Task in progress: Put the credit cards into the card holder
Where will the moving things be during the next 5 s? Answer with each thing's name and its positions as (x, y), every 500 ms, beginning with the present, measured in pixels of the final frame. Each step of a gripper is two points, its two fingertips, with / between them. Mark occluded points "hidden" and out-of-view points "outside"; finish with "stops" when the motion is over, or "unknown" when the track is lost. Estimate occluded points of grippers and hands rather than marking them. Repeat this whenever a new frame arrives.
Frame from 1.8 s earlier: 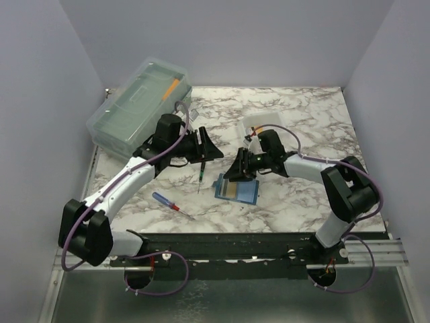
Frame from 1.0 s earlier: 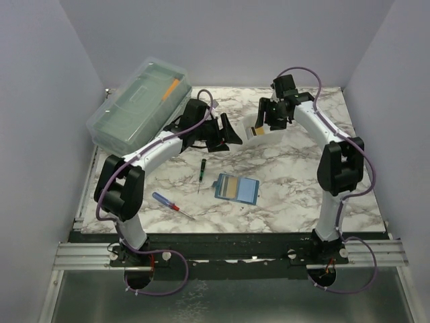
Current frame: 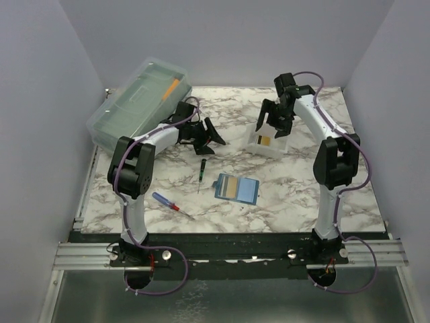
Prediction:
robot's left gripper: (215, 151)/(224, 142) (210, 152)/(220, 142) (209, 150)/(218, 141) (206, 150)/(215, 140) (206, 162)/(215, 153) (206, 166)/(215, 156) (206, 166)/(216, 156) (206, 166)/(216, 156) (206, 166)/(216, 156) (206, 166)/(216, 156) (209, 164)/(219, 154)
robot's right gripper: (257, 131)/(274, 138) (256, 135)/(275, 143) (256, 144)/(273, 146) (259, 147)/(267, 146) (258, 150)/(269, 148) (255, 145)/(272, 145) (249, 147)/(266, 146) (251, 147)/(267, 145) (256, 146)/(266, 145) (256, 144)/(267, 143) (259, 140)/(270, 140)

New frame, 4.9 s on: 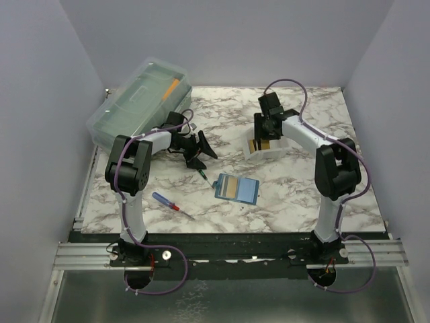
gold credit card: (264, 143) (266, 140) (265, 134) (266, 130) (269, 128) stops
robot's left gripper: (207, 166)/(217, 156) (227, 142)/(237, 133) (241, 124)/(248, 116) (253, 122)/(259, 117) (258, 123)/(265, 120) (259, 125)/(266, 121) (259, 127)/(266, 123) stops
robot's right gripper: (258, 139)/(269, 139) (260, 136)/(270, 137) (265, 126)/(273, 130) (266, 118)/(272, 125) (269, 117)/(271, 123) stops

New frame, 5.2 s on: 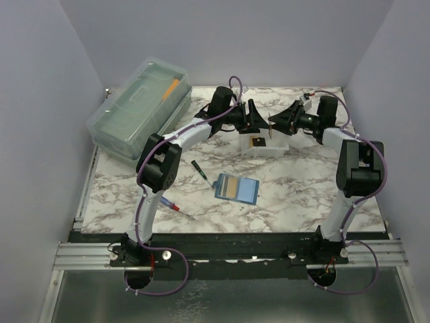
gold credit card: (270, 131) (269, 132) (269, 133) (268, 134) (268, 135) (269, 135) (270, 135) (271, 131) (274, 131) (275, 134) (259, 170)
black credit card: (259, 142) (259, 142) (259, 142) (259, 142) (259, 143) (262, 146) (265, 155) (267, 169) stops
robot's left gripper: (259, 130)/(267, 126) (259, 131)/(267, 127) (260, 131)/(267, 127) (259, 132)/(266, 128) (258, 133)/(267, 129) (258, 133)/(266, 129) (255, 136)/(263, 132) (256, 134)/(260, 132) (248, 128)/(256, 122) (246, 129)/(256, 122) (242, 146)/(249, 138)
robot's right gripper: (270, 120)/(271, 126) (270, 121)/(270, 128) (269, 122)/(270, 128) (269, 123)/(269, 130) (269, 124)/(269, 130) (269, 124)/(268, 131) (270, 124)/(269, 131) (270, 121)/(271, 127) (272, 121)/(275, 128) (271, 125)/(278, 129) (249, 170)/(257, 169)

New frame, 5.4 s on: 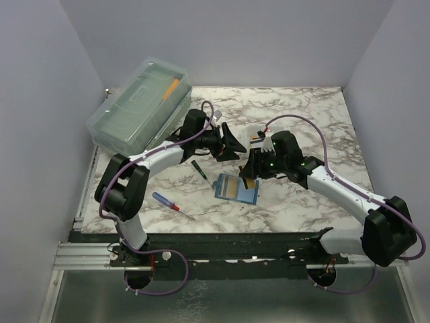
gold credit card: (248, 181) (248, 181) (248, 180) (245, 181) (242, 184) (248, 181) (248, 190) (245, 190) (243, 190) (241, 188) (240, 186)
robot's left gripper: (239, 157)/(246, 150) (239, 166)/(246, 161) (241, 167)/(241, 167) (236, 172)/(236, 172) (236, 176)/(236, 176) (224, 180)/(231, 178) (221, 187)/(225, 186) (221, 187)/(222, 186) stops
robot's right gripper: (242, 173)/(250, 172) (242, 171)/(250, 169) (241, 171)/(250, 170) (239, 181)/(249, 181) (243, 193)/(243, 193) (248, 190)/(248, 190) (247, 197)/(247, 197) (244, 197)/(244, 197) (243, 197)/(243, 197) (241, 194)/(241, 194) (239, 192)/(239, 192)

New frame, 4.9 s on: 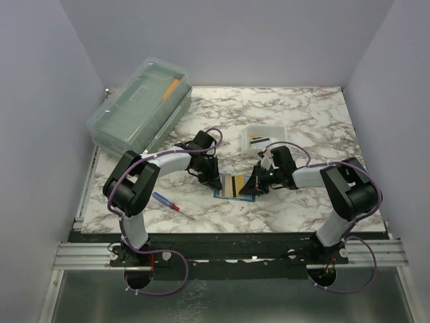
gold credit card: (240, 186) (240, 186) (240, 186) (240, 186) (239, 187) (235, 191) (231, 193) (228, 195) stops
blue card holder: (234, 187) (236, 187) (239, 186) (239, 187) (239, 188) (237, 192) stops
robot's left gripper: (221, 188)/(222, 187) (221, 188)/(222, 188) (213, 184)/(224, 183) (212, 188)/(217, 188) (214, 189)/(217, 189) (214, 189)/(218, 189) (212, 189)/(219, 189) (207, 202)/(209, 201) (214, 203)/(216, 202) (212, 199)/(217, 199) (212, 202)/(215, 202)
robot's right gripper: (240, 193)/(240, 193) (234, 193)/(236, 195) (240, 190)/(249, 193) (240, 184)/(245, 185) (239, 178)/(247, 179) (230, 184)/(234, 185) (230, 185)/(236, 187) (226, 199)/(232, 200) (227, 191)/(239, 193) (250, 177)/(266, 179) (226, 195)/(237, 197)

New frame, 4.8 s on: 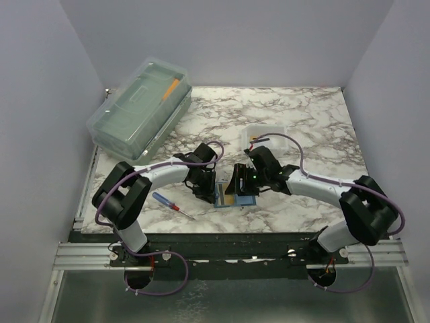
robot's left gripper: (212, 202)/(215, 202) (214, 203)/(216, 203) (214, 203)/(219, 203) (212, 189)/(224, 190) (210, 190)/(223, 192) (234, 170)/(243, 169) (264, 169)/(265, 169) (262, 165)/(262, 165) stops
robot's right gripper: (226, 192)/(237, 193) (223, 200)/(229, 201) (222, 195)/(235, 197) (258, 166)/(279, 170) (257, 169)/(278, 171) (264, 168)/(282, 175) (275, 171)/(283, 177) (273, 171)/(279, 177) (274, 170)/(280, 176) (270, 170)/(275, 175) (267, 170)/(270, 176)

